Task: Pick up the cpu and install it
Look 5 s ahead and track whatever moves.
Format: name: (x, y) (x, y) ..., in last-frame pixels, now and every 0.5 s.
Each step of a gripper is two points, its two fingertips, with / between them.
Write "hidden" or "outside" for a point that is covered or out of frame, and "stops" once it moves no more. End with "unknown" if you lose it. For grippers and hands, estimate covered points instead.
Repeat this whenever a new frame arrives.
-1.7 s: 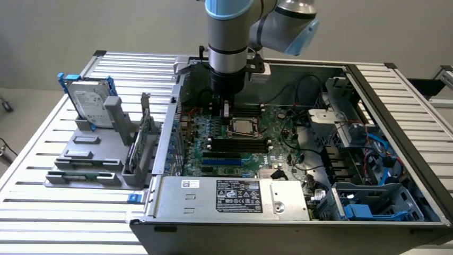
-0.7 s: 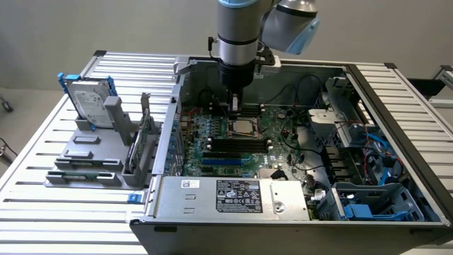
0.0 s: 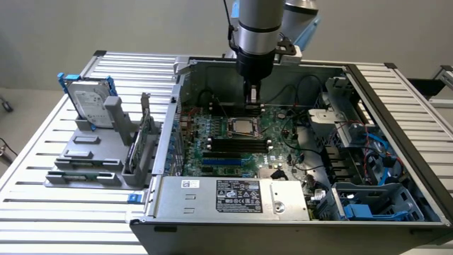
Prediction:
gripper: (248, 112)/(248, 112) (257, 110)/(257, 110) (267, 109)/(267, 108) (276, 108)/(276, 108) (284, 108)/(284, 108) (285, 110)/(285, 110) (284, 113)/(284, 113) (284, 115)/(284, 115) (283, 118)/(283, 117) (280, 118)/(280, 117) (278, 116)/(278, 116)

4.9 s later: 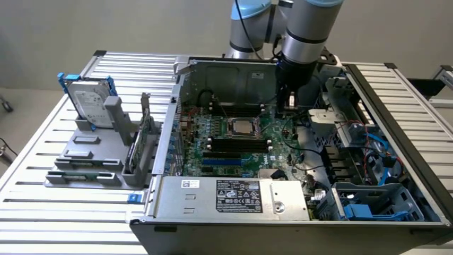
thin metal socket locking lever: (264, 128) (261, 124) (258, 119) (256, 117) (249, 121) stops
gripper: (279, 116)/(279, 116) (276, 116)/(276, 116) (271, 116)/(271, 116) (266, 116)/(266, 116) (260, 116)/(260, 116) (256, 116)/(256, 116) (251, 117)/(251, 116) (244, 117)/(244, 116) (237, 117)/(237, 116) (232, 117)/(232, 117) (231, 118)/(231, 118)

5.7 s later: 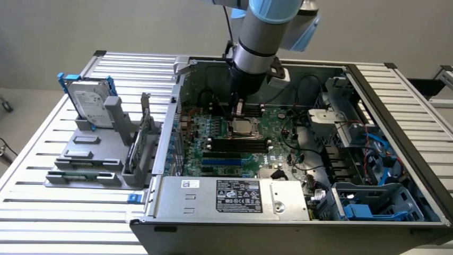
thin metal socket locking lever: (247, 123) (247, 124) (246, 126) (245, 128) (244, 130) stops
gripper: (230, 119)/(230, 119) (229, 121)/(229, 121) (229, 123)/(229, 122) (229, 123)/(229, 123) (229, 123)/(229, 123) (229, 124)/(229, 123) (229, 123)/(229, 123) (229, 121)/(229, 121) (226, 119)/(226, 119) (220, 116)/(220, 116) (216, 112)/(216, 112)

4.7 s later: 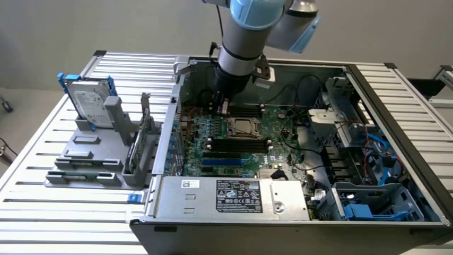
gripper: (218, 115)/(218, 114) (215, 111)/(215, 111) (212, 108)/(212, 107) (211, 106)/(211, 106) (212, 106)/(212, 106) (212, 106)/(212, 106) (212, 105)/(212, 105) (212, 104)/(212, 104) (213, 103)/(213, 103) (214, 103)/(214, 103) (217, 102)/(217, 102)

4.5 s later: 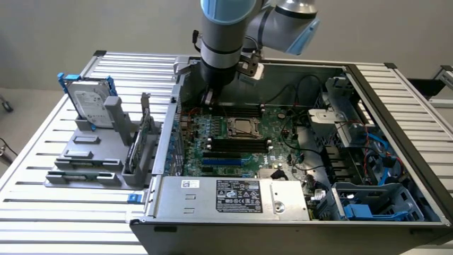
thin metal socket locking lever: (224, 110) (225, 110) (227, 110) (229, 109) (237, 110) stops
gripper: (214, 103)/(214, 103) (217, 102)/(217, 102) (220, 102)/(220, 102) (224, 101)/(225, 101) (228, 101)/(228, 101) (230, 103)/(230, 103) (231, 106)/(232, 106) (231, 109)/(232, 108) stops

